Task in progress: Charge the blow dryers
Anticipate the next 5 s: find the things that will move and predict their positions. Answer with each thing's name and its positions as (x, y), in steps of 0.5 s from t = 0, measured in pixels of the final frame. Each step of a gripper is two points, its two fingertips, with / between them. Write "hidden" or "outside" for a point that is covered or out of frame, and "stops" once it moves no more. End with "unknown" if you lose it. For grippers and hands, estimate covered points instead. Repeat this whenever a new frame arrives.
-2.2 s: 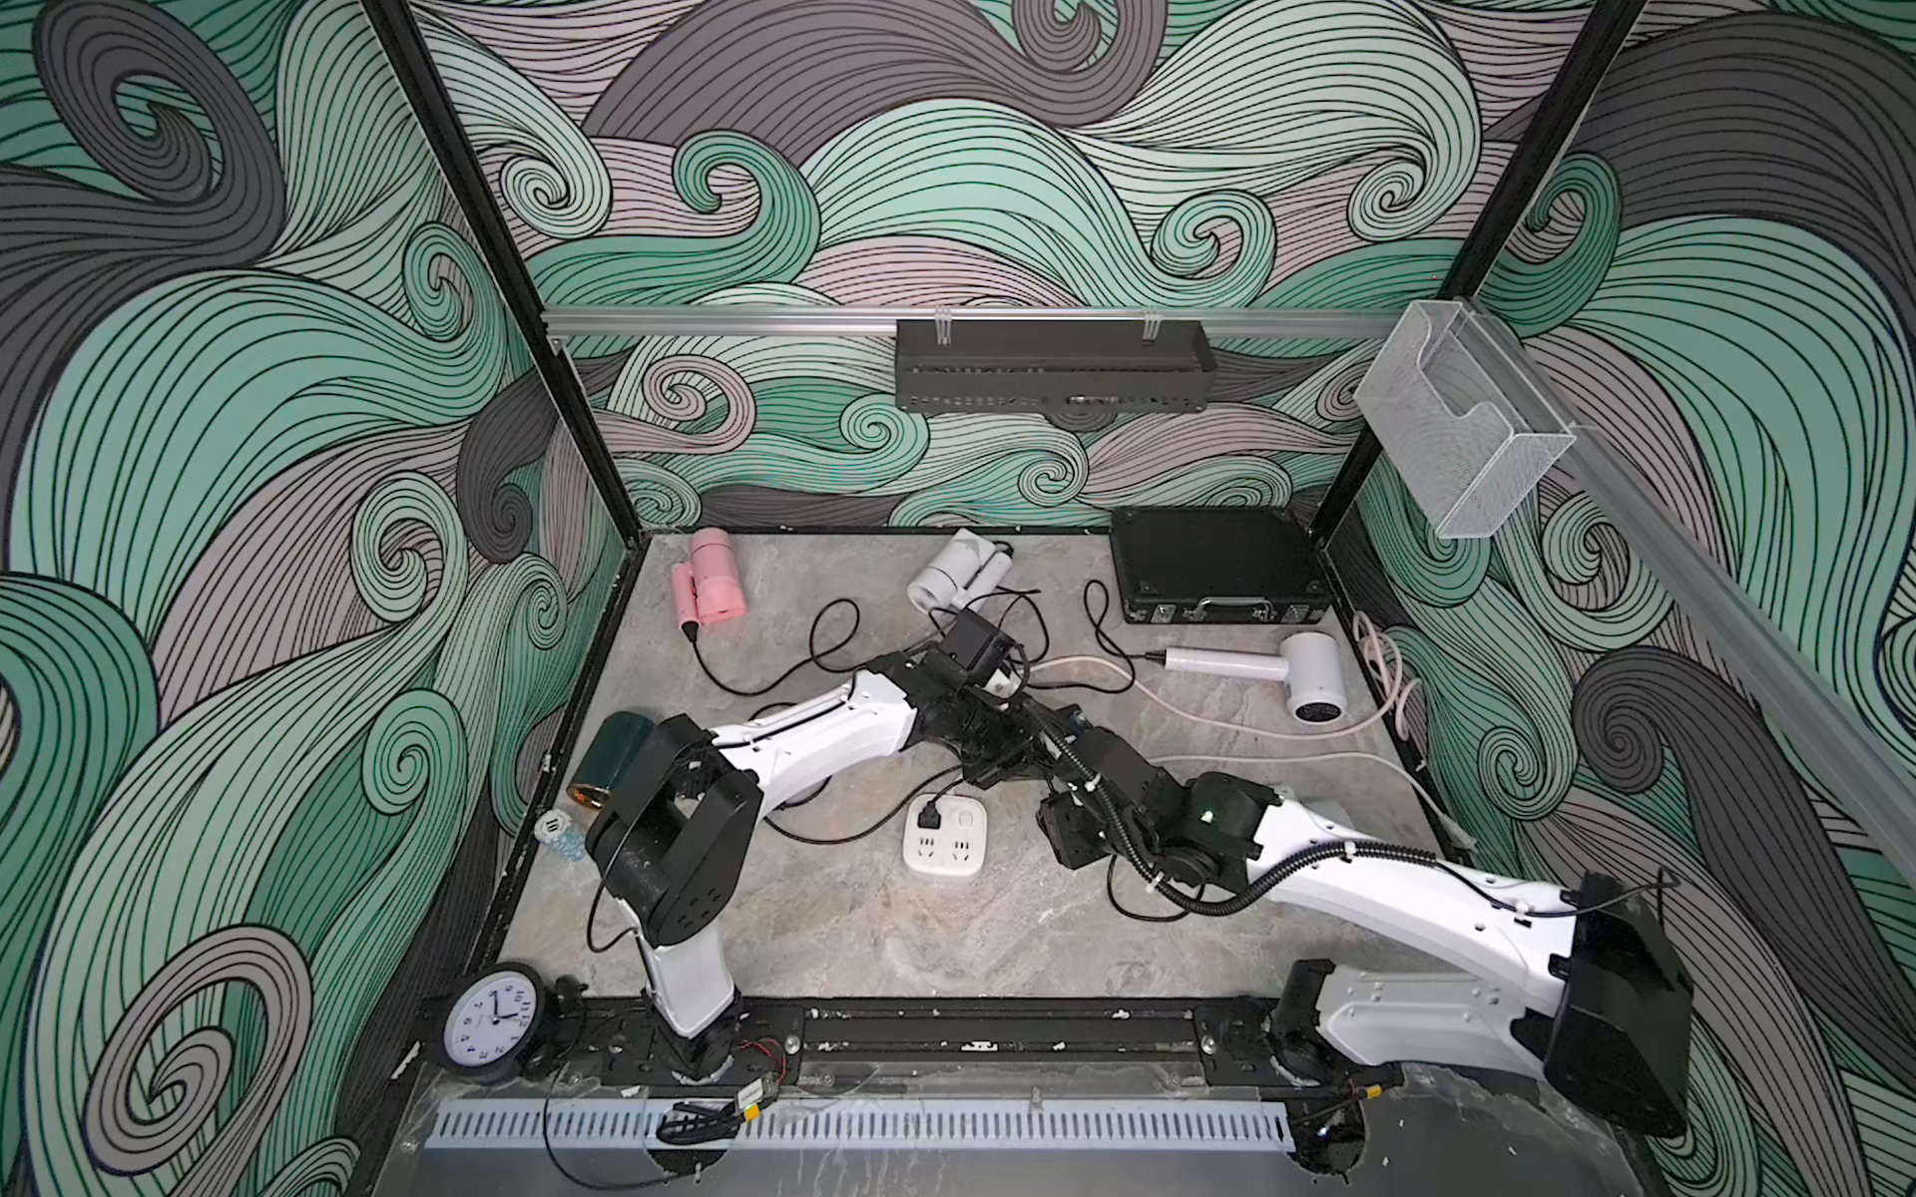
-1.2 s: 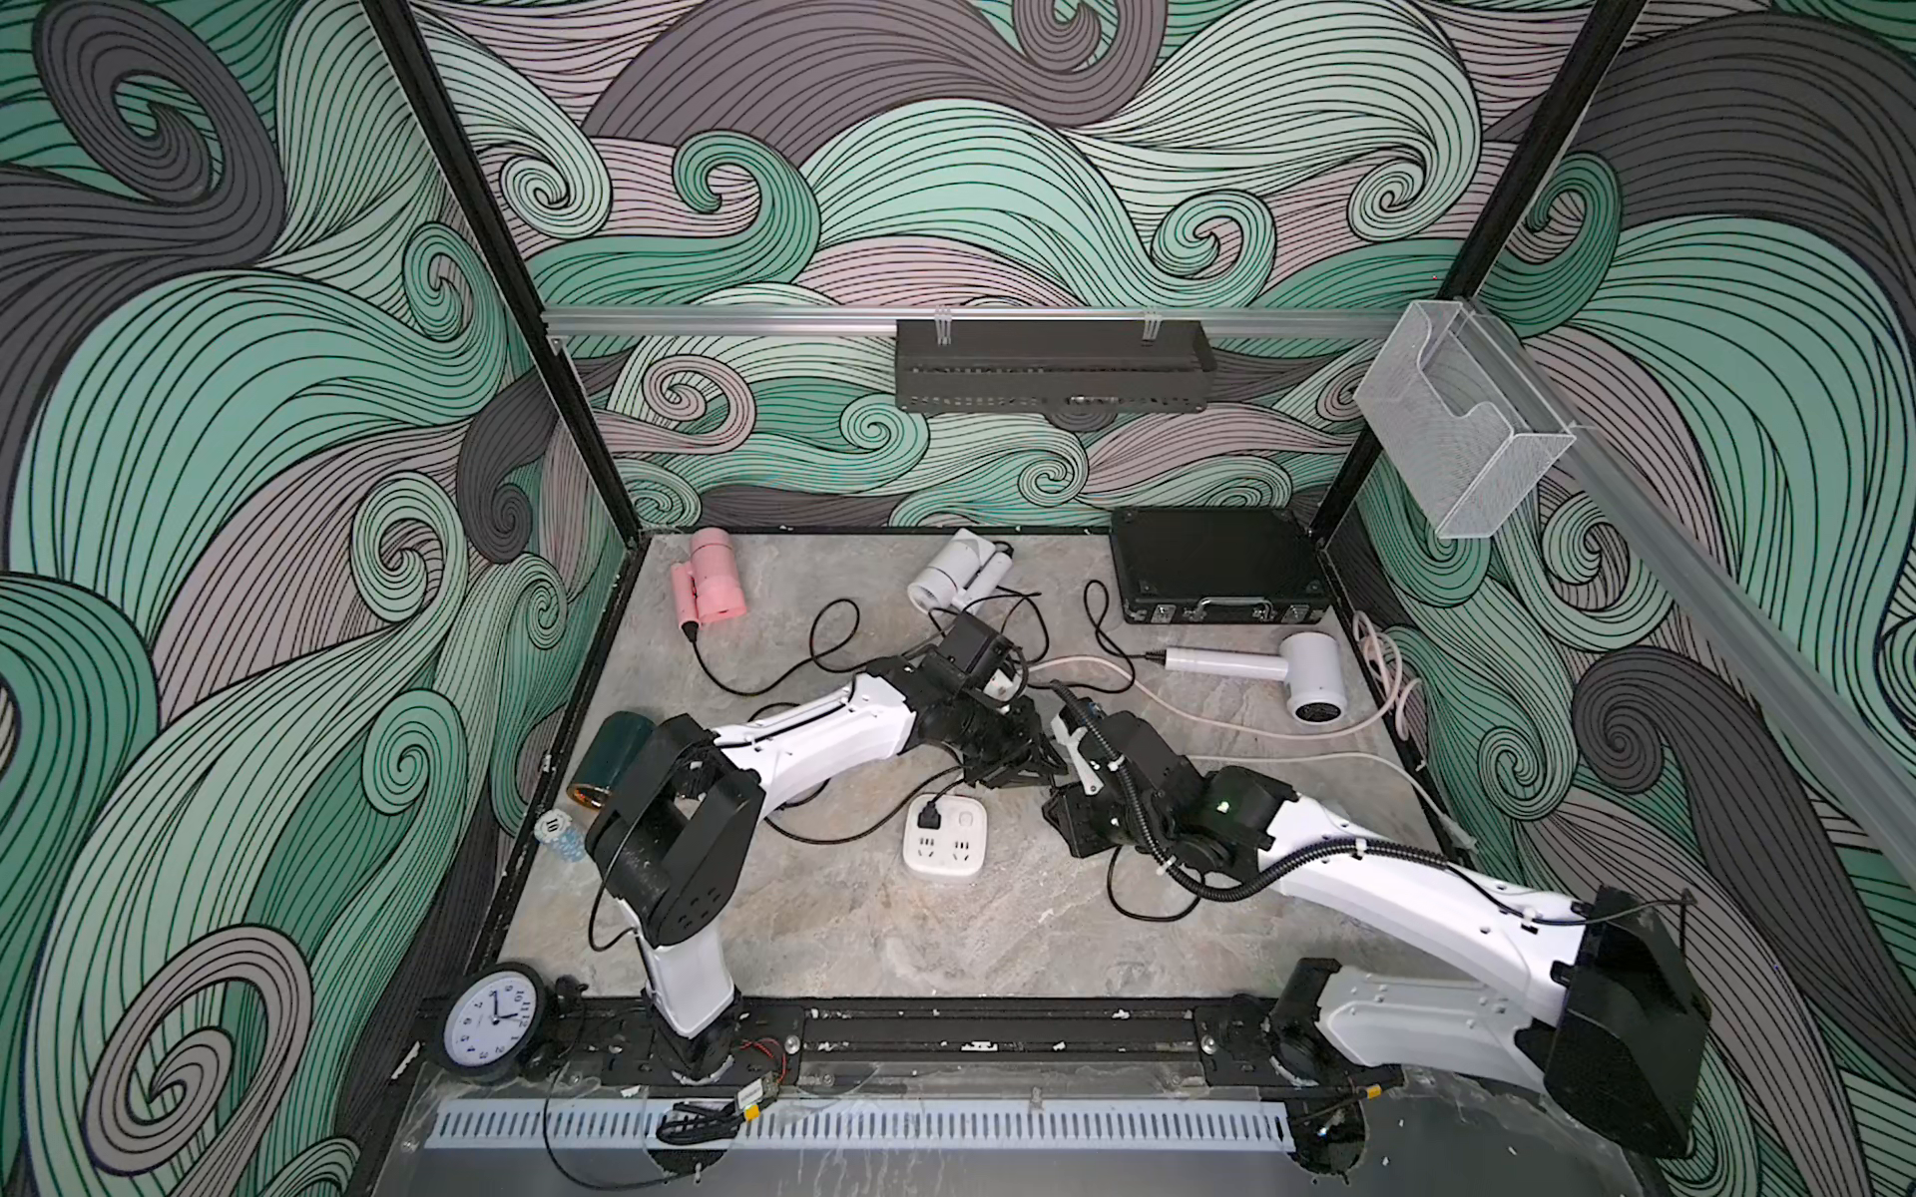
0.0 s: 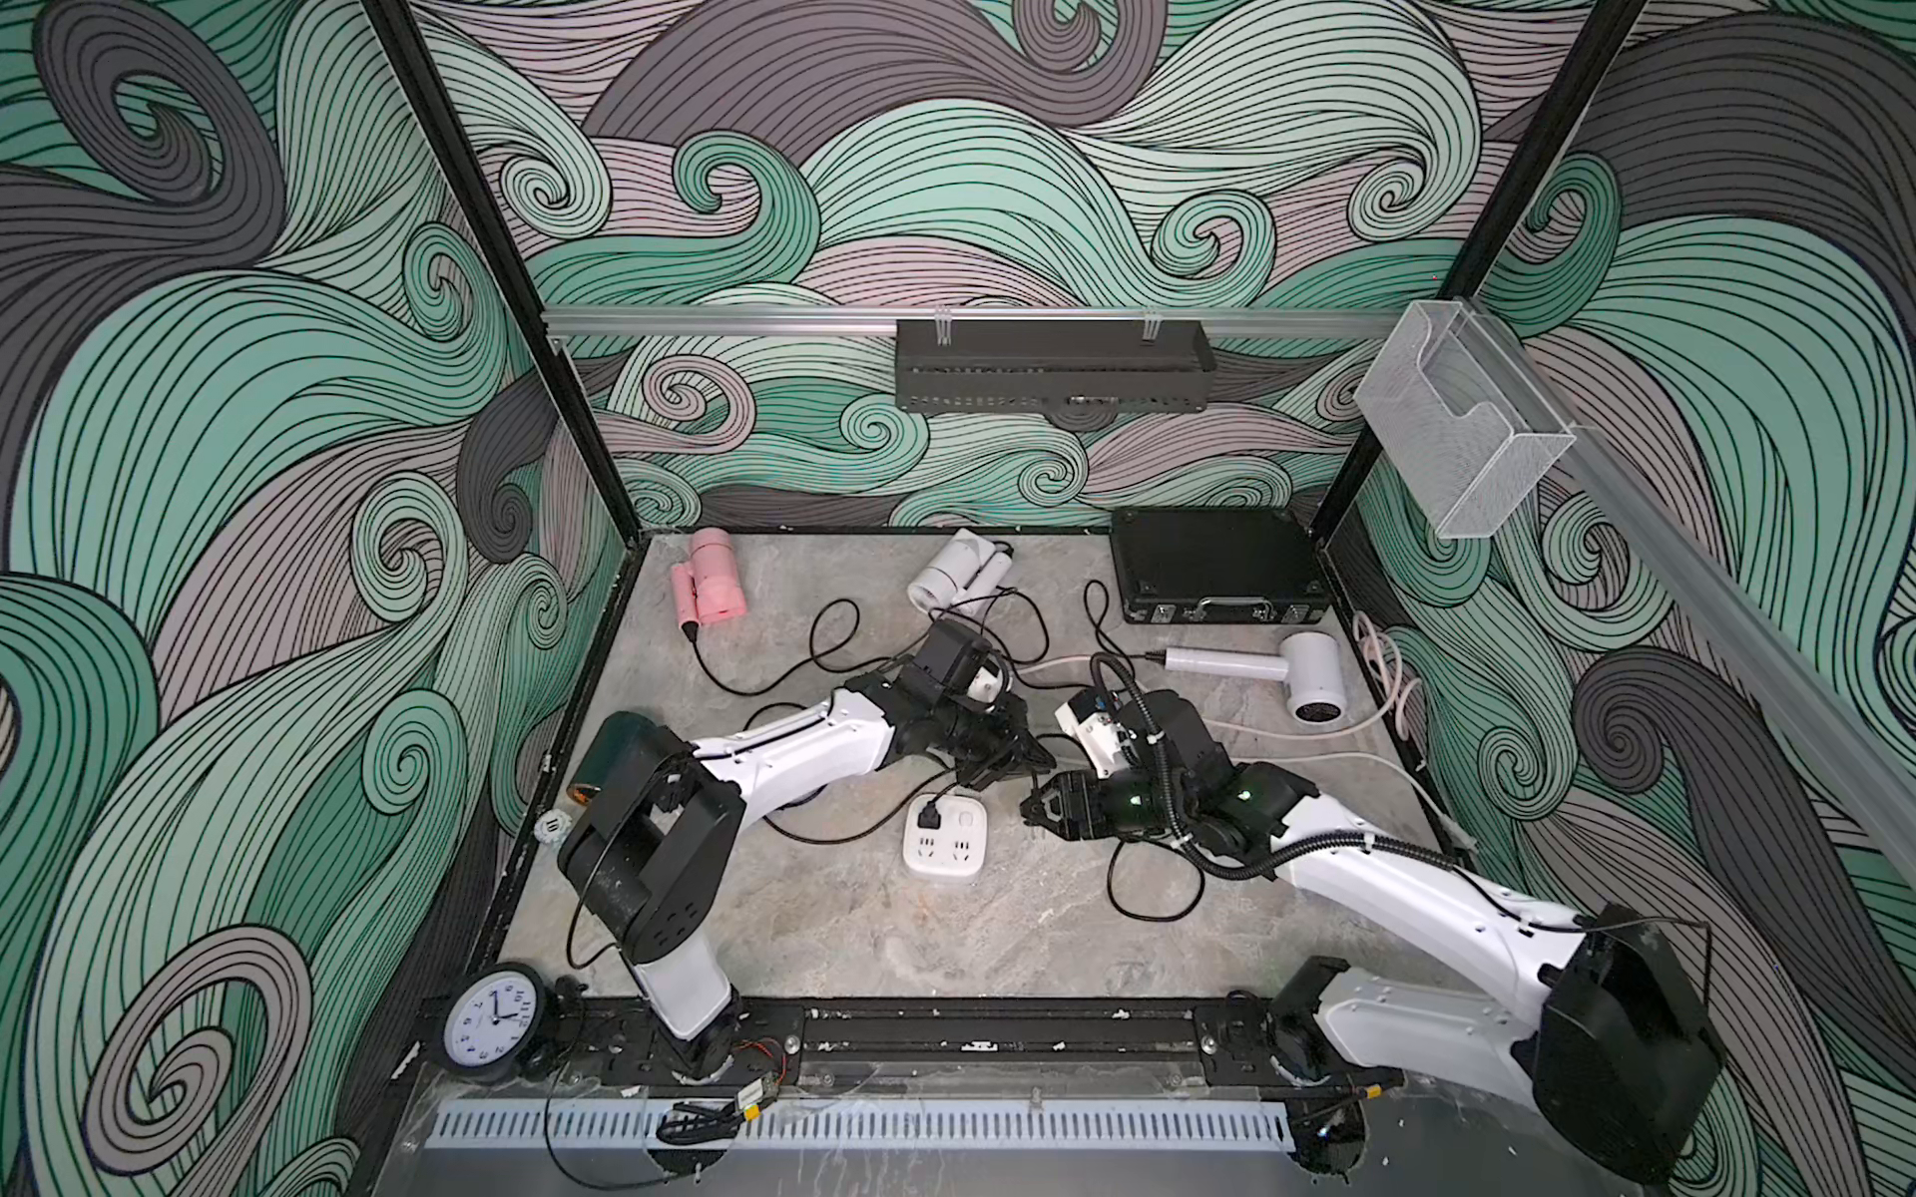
black plug: (1039, 793) (1036, 793) (1030, 796) (1027, 799) (1027, 799) (1027, 799) (1029, 797) (1027, 796) (1006, 803) (975, 817) (966, 824)
robot's left gripper: (1051, 766)/(1052, 765) (1049, 763)/(1049, 762) (1041, 767)/(1042, 767) (1040, 767)/(1041, 767) (1037, 768)/(1038, 767) (1034, 771)/(1035, 771) (1026, 774)/(1042, 767) (978, 739)/(995, 730) (889, 727)/(897, 722) (879, 809)/(880, 808) (884, 842)/(884, 841)
robot's right gripper: (1023, 809)/(1050, 806) (1026, 798)/(1047, 796) (1017, 804)/(1039, 802) (1015, 812)/(1036, 809) (1016, 806)/(1028, 804) (1015, 814)/(1028, 812) (1017, 808)/(1029, 806) (1022, 799)/(1033, 796) (998, 777)/(1010, 776) (968, 809)/(980, 807) (958, 822)/(970, 820)

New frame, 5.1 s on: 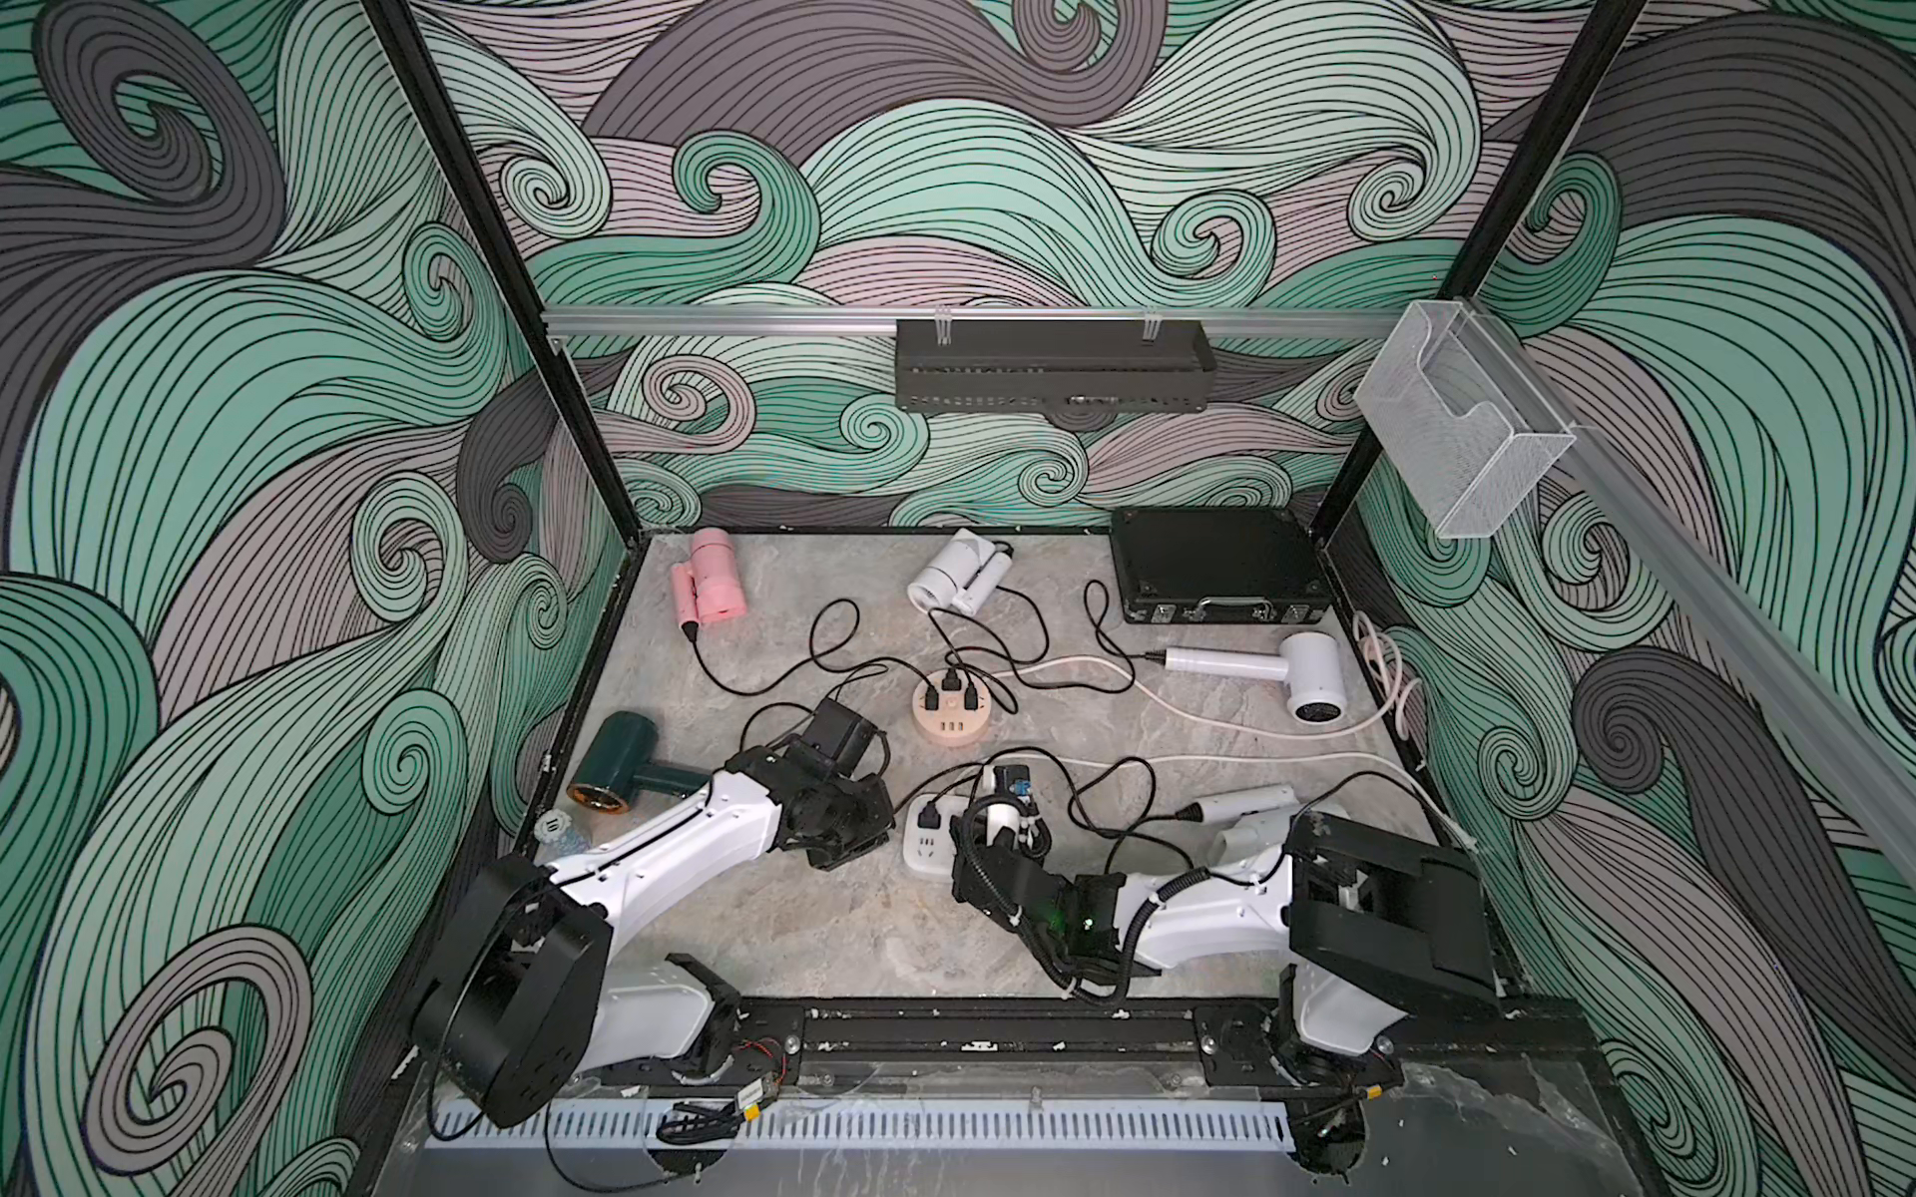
robot's left gripper: (885, 839)/(886, 839) (888, 835)/(889, 835) (888, 836)/(889, 836) (891, 841)/(892, 840) (903, 855)/(904, 854) (905, 856)/(906, 856) (906, 855)/(907, 855) (907, 852)/(908, 852) (909, 850)/(910, 850) (914, 848)/(915, 848) (910, 801)/(930, 794)

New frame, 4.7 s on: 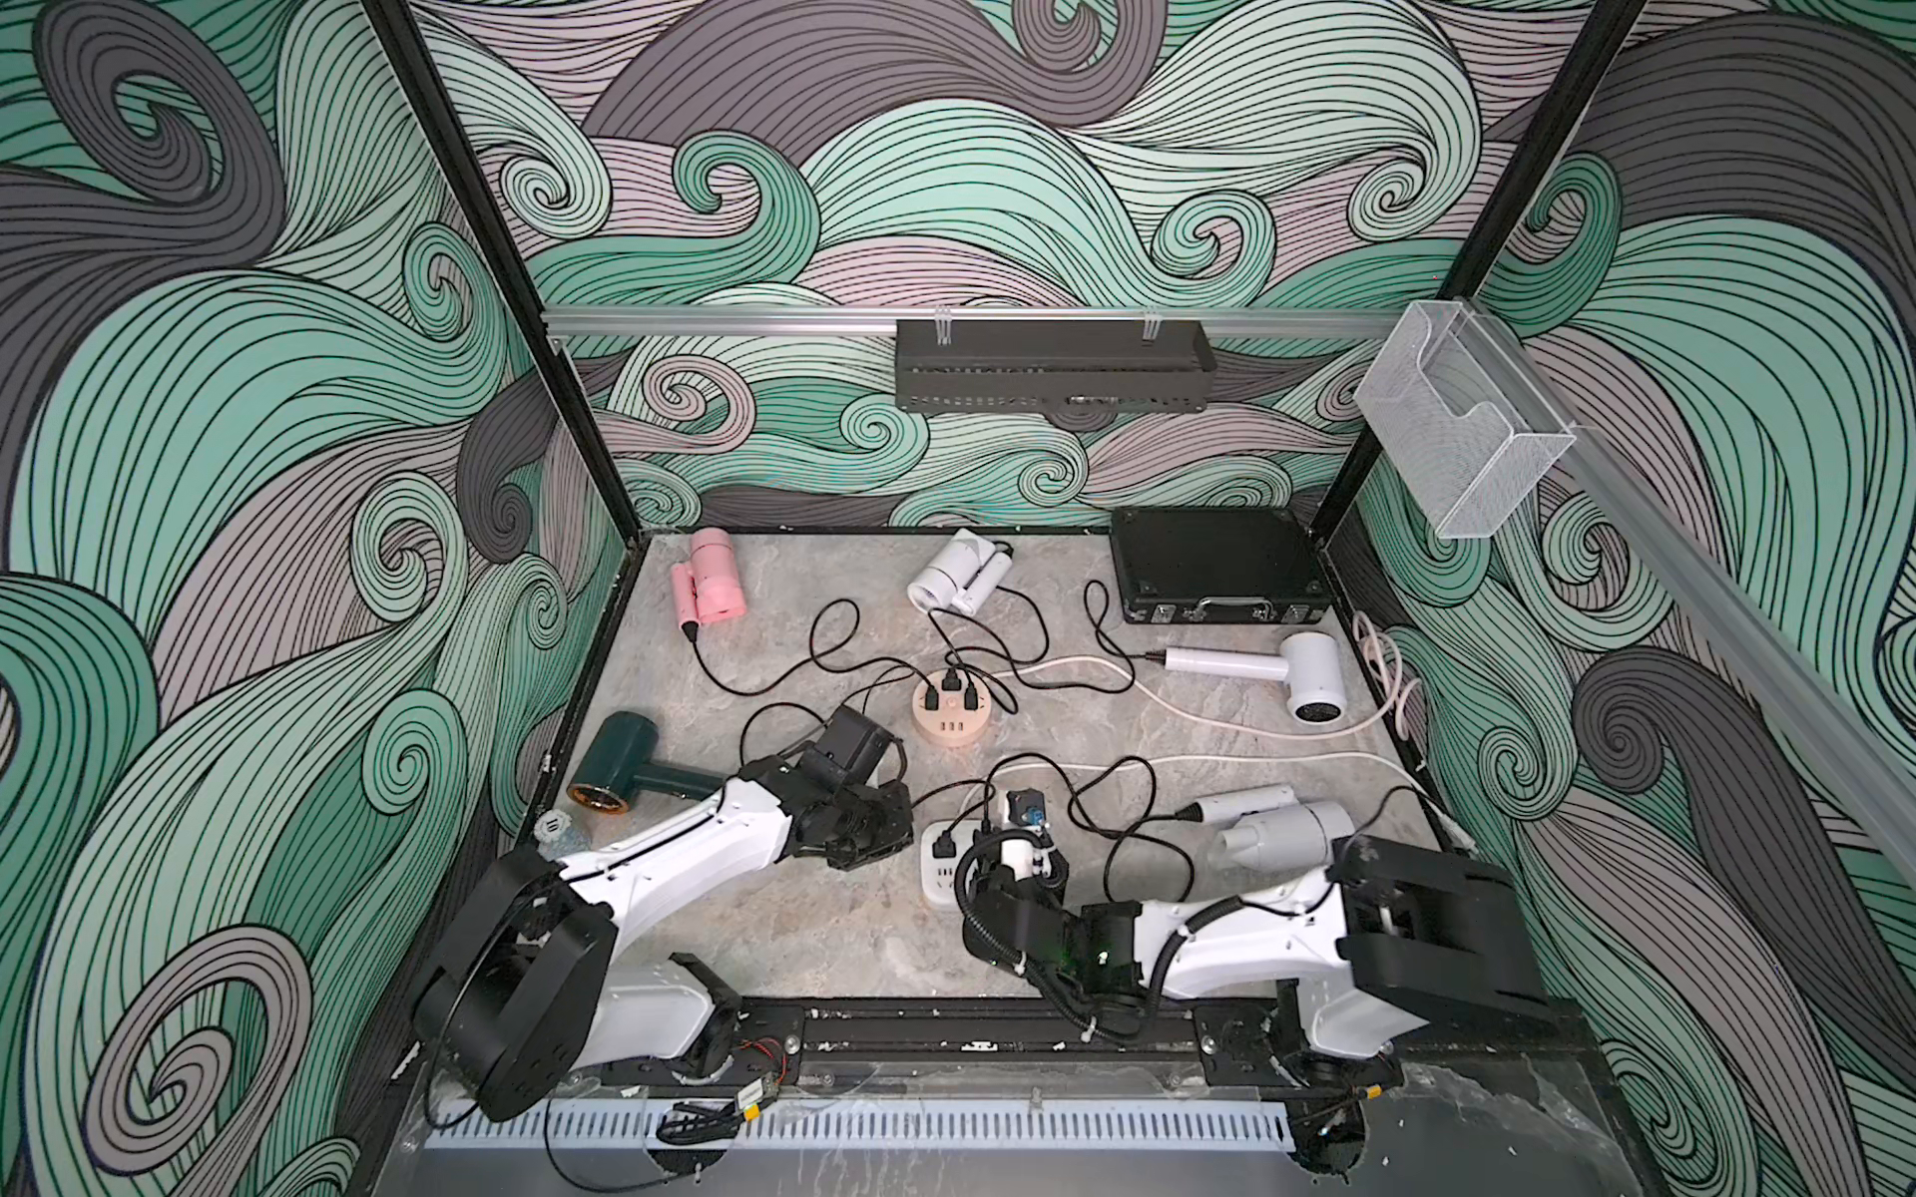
black plug: (985, 847) (1007, 839) (1022, 833) stops
robot's left gripper: (909, 839)/(911, 839) (931, 785)/(958, 778) (1006, 795)/(1032, 790) (1004, 824)/(1026, 820) (1014, 828)/(1023, 827) (1018, 826)/(1019, 826) (1012, 812)/(1013, 813) (1016, 817)/(1017, 817) (1020, 826)/(1020, 827) (1015, 825)/(1022, 829) (1026, 813)/(1031, 814)
robot's right gripper: (979, 833)/(992, 831) (1000, 826)/(1012, 821) (1012, 833)/(1024, 826) (1016, 832)/(1027, 824) (1010, 841)/(1020, 833) (1015, 846)/(1046, 823) (1031, 849)/(1058, 827) (1012, 851)/(1033, 828) (1004, 844)/(1012, 834) stops

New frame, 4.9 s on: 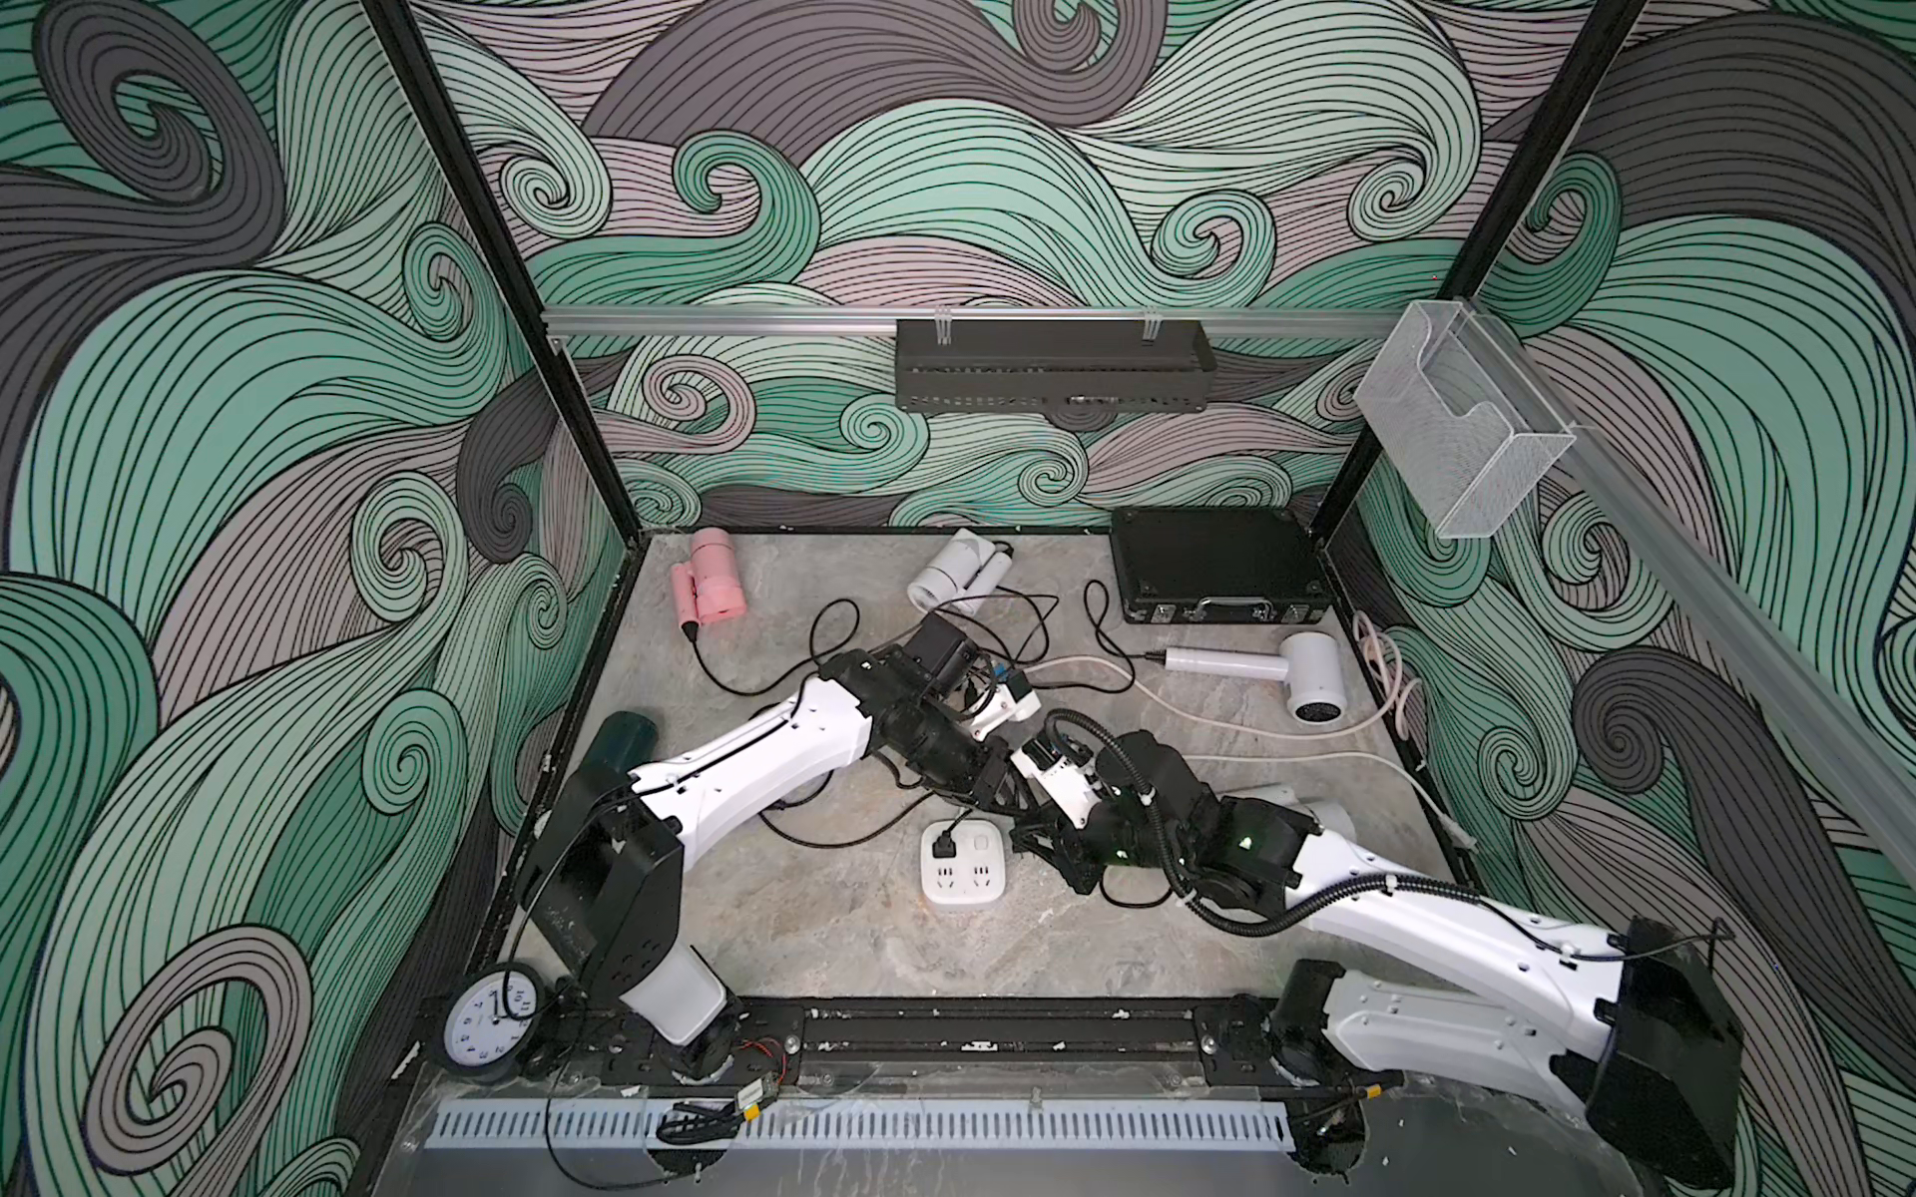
black plug: (1021, 823) (1021, 821) (1021, 819) (1021, 817) (1019, 812) (1018, 811) (1021, 814) (1025, 820) (1000, 843) (975, 856) (974, 853)
robot's left gripper: (1019, 812)/(1037, 816) (1031, 805)/(1032, 805) (1024, 801)/(1025, 801) (1026, 789)/(1027, 789) (1024, 790)/(1025, 790) (1023, 789)/(1024, 789) (1030, 795)/(1031, 795) (1025, 795)/(1040, 797) (930, 725)/(954, 721) (916, 749)/(939, 745) (916, 754)/(939, 751)
robot's right gripper: (1014, 835)/(1020, 827) (1019, 826)/(1041, 807) (1035, 815)/(1062, 804) (1015, 815)/(1044, 803) (1011, 802)/(1034, 794) (1006, 803)/(1031, 795) (1016, 813)/(1036, 806) (1017, 812)/(1032, 807) (1000, 841)/(1013, 834) (951, 851)/(964, 844) (987, 838)/(1001, 833)

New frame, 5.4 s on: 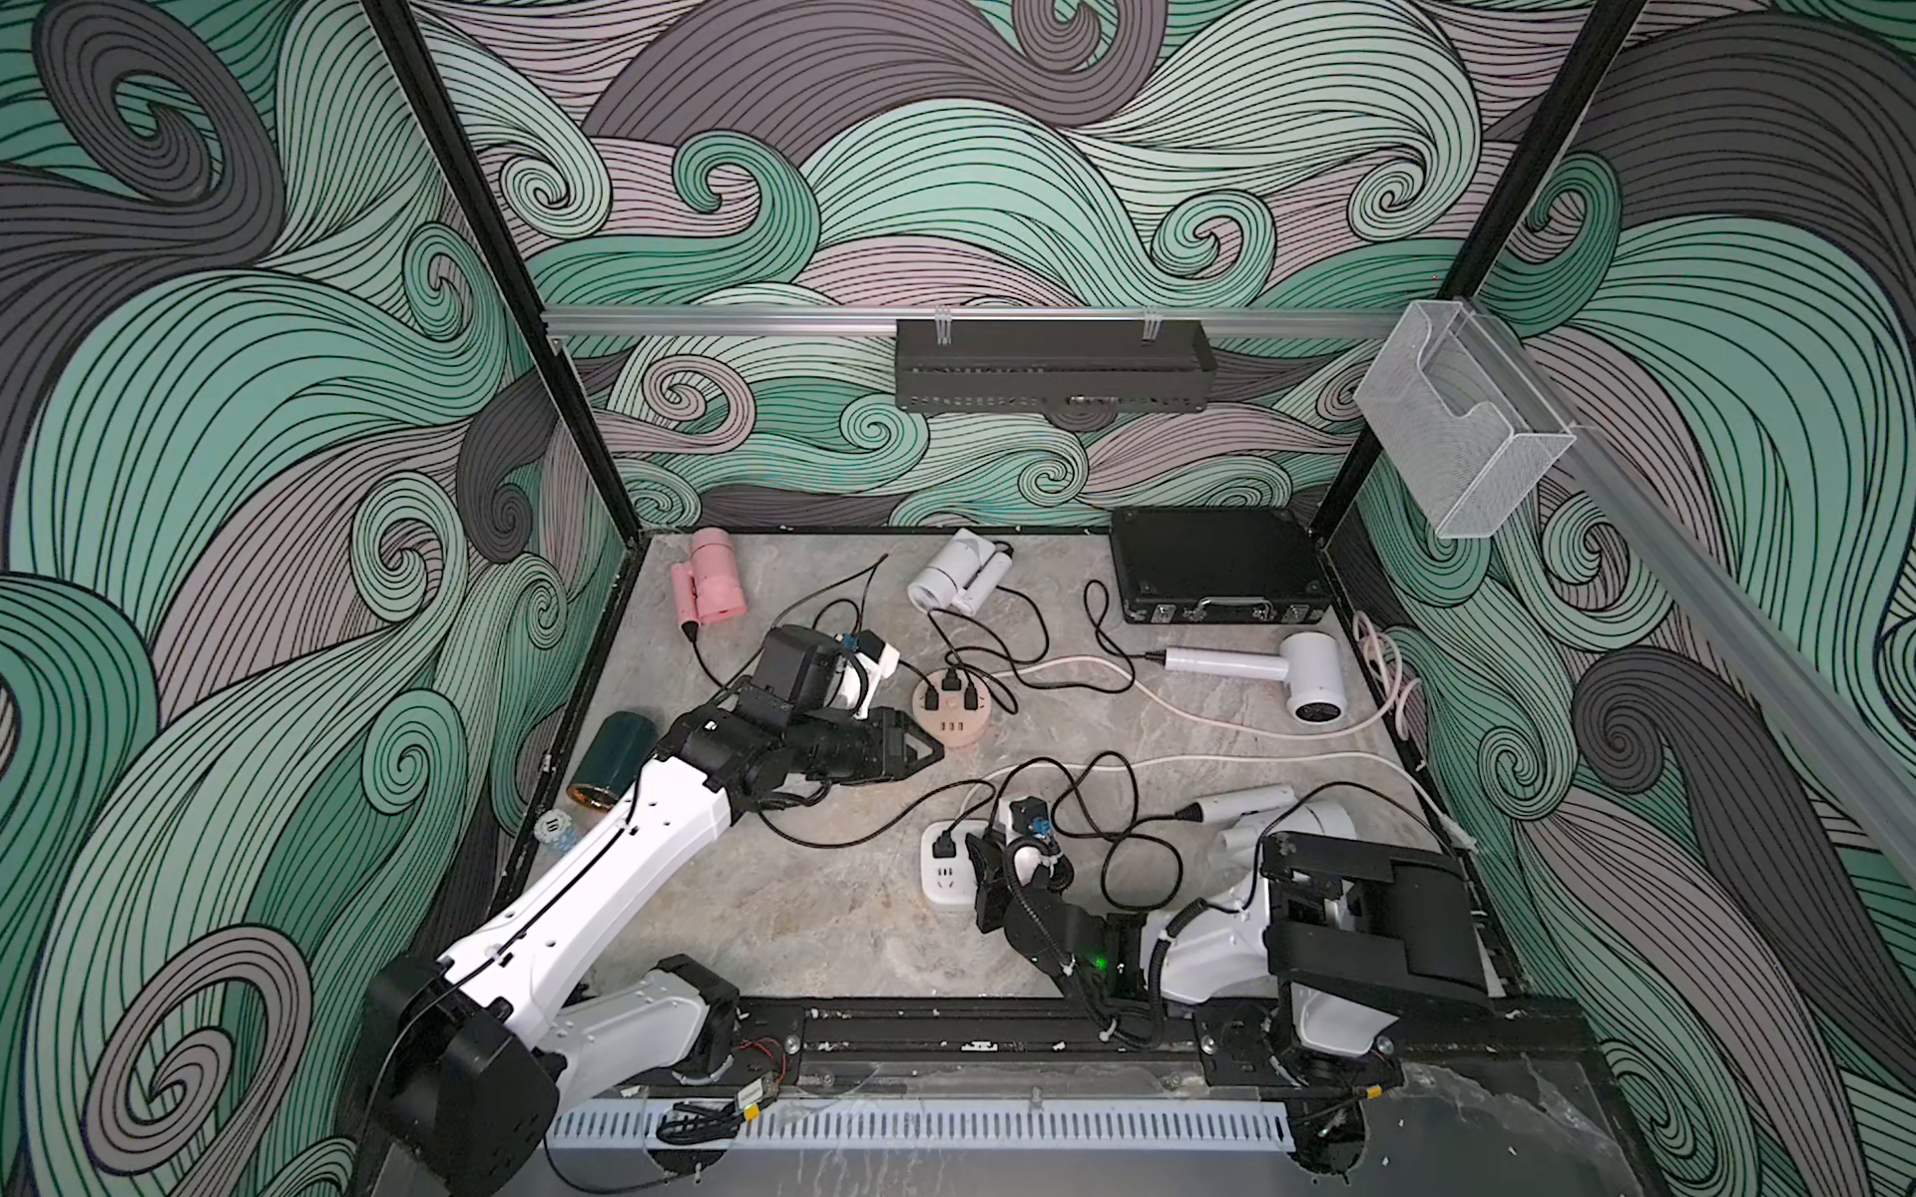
robot's left gripper: (918, 756)/(940, 752) (917, 763)/(940, 759) (916, 766)/(938, 763) (915, 764)/(938, 761) (915, 764)/(937, 761) (926, 750)/(948, 746) (922, 738)/(945, 733) (914, 731)/(938, 726) (906, 733)/(936, 725) (866, 715)/(902, 697) (790, 660)/(831, 640)
robot's right gripper: (971, 837)/(984, 833) (972, 840)/(986, 836) (972, 841)/(985, 836) (970, 846)/(983, 841) (961, 856)/(975, 851) (961, 866)/(974, 860) (958, 865)/(970, 859) (947, 863)/(968, 850) (934, 860)/(979, 827) (954, 796)/(1010, 760) (1086, 625)/(1161, 612)

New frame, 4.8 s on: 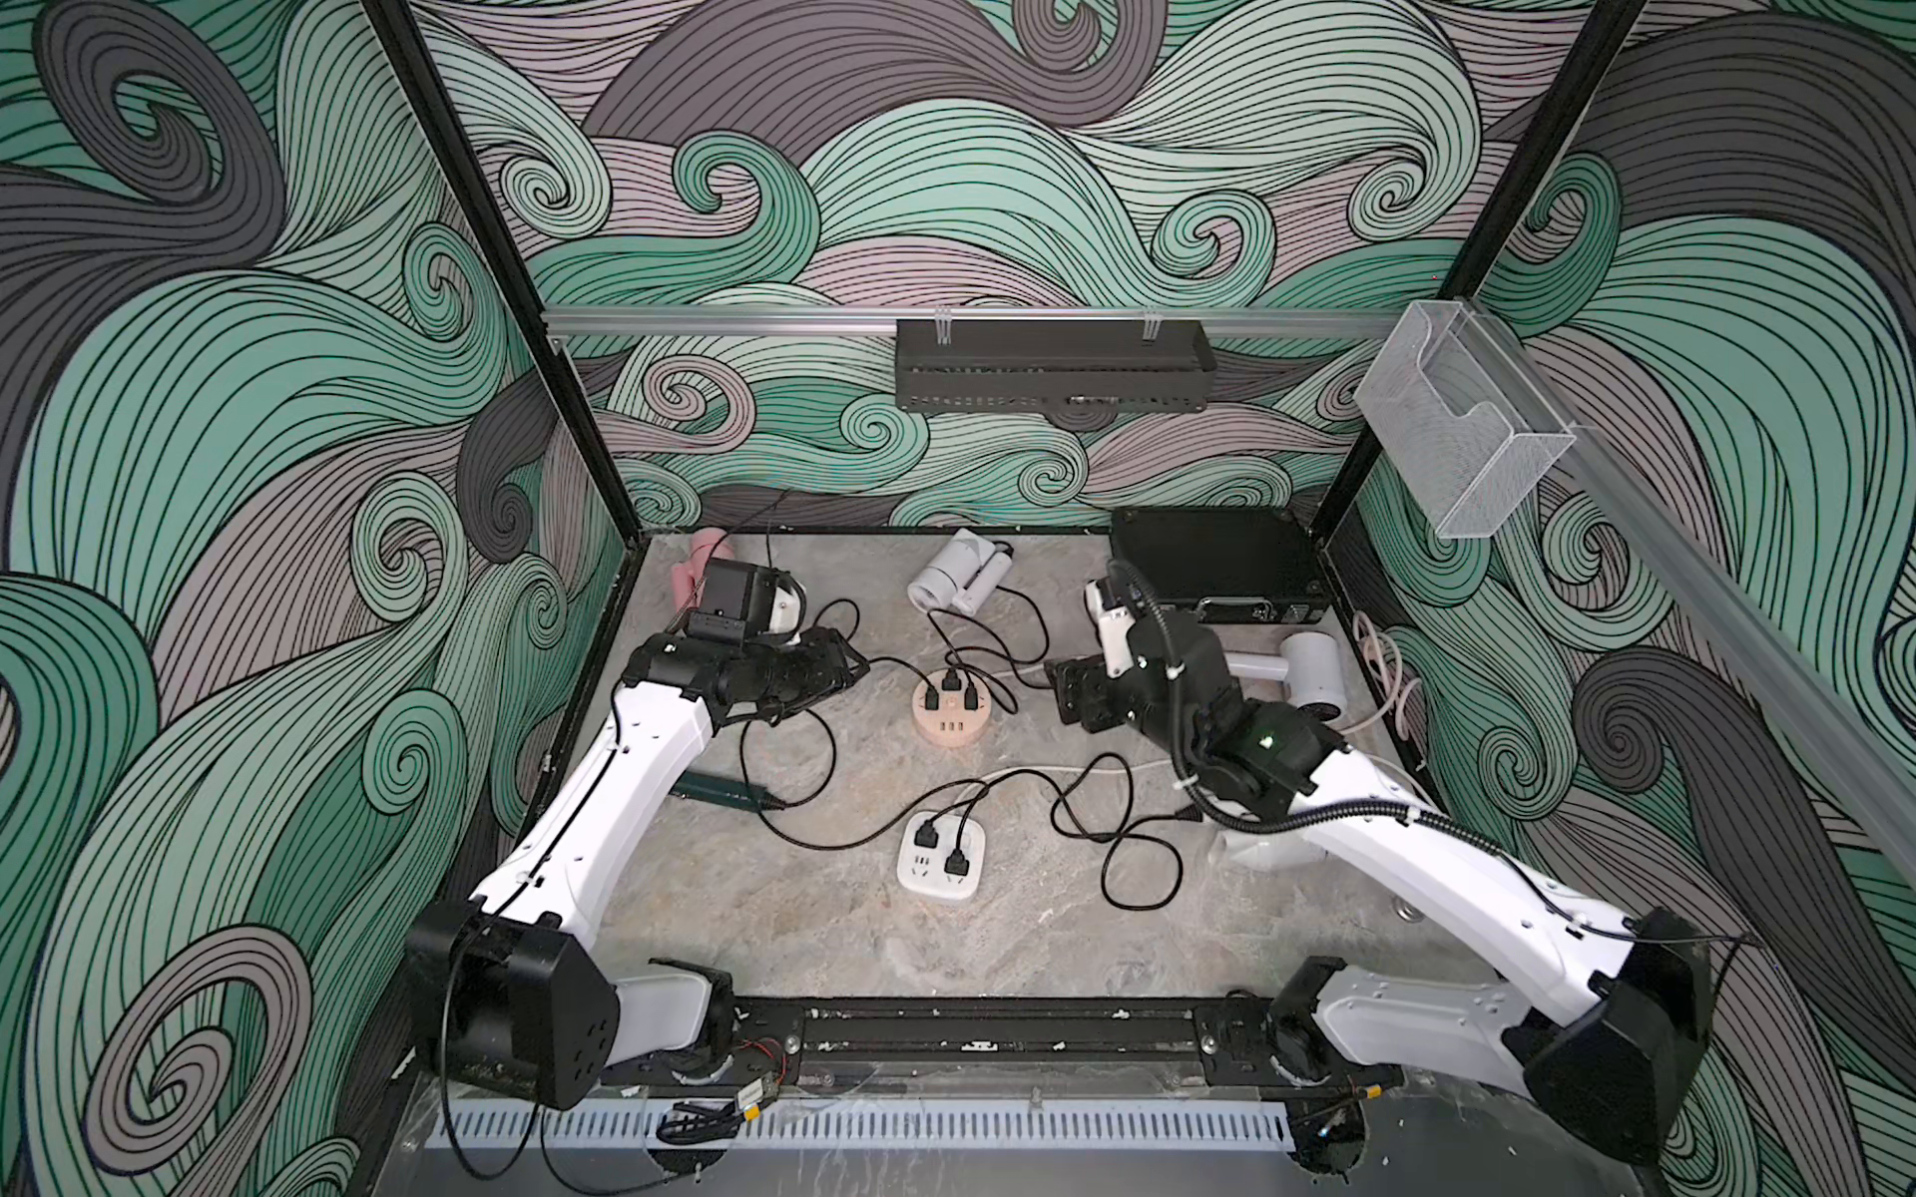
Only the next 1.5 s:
robot's left gripper: (829, 684)/(864, 666) (705, 688)/(780, 670) (709, 703)/(780, 697) (694, 696)/(763, 685)
robot's right gripper: (1047, 664)/(1110, 646) (1186, 616)/(1262, 616) (1199, 695)/(1270, 700) (1192, 686)/(1262, 689)

